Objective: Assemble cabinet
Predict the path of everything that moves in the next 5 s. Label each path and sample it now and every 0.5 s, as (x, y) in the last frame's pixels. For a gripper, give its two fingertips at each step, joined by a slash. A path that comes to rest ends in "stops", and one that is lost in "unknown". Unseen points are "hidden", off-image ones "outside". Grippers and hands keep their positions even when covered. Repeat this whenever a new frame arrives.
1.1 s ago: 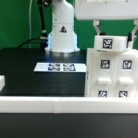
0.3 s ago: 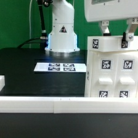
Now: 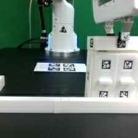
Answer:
gripper: (112, 41)/(123, 40) (117, 41)/(119, 40) (117, 38)/(122, 36) (119, 34)/(126, 31) (115, 32)/outside (112, 33)/outside (107, 31)/outside (106, 31)/(137, 27) (112, 34)/(128, 31) (114, 39)/(120, 36) (113, 42)/(117, 39)

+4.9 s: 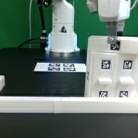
white cabinet top: (116, 44) (115, 44) (115, 45) (115, 45) (115, 45) (115, 45) (112, 44) (113, 44) (114, 44) stops
gripper: (113, 43)/(118, 39) (112, 42)/(116, 39) (109, 42)/(119, 40) (104, 42)/(122, 41) (103, 41)/(126, 41) (103, 41)/(128, 41) (102, 40)/(125, 40) (109, 40)/(125, 41) (113, 40)/(122, 41) (113, 40)/(124, 42) (113, 40)/(125, 42)

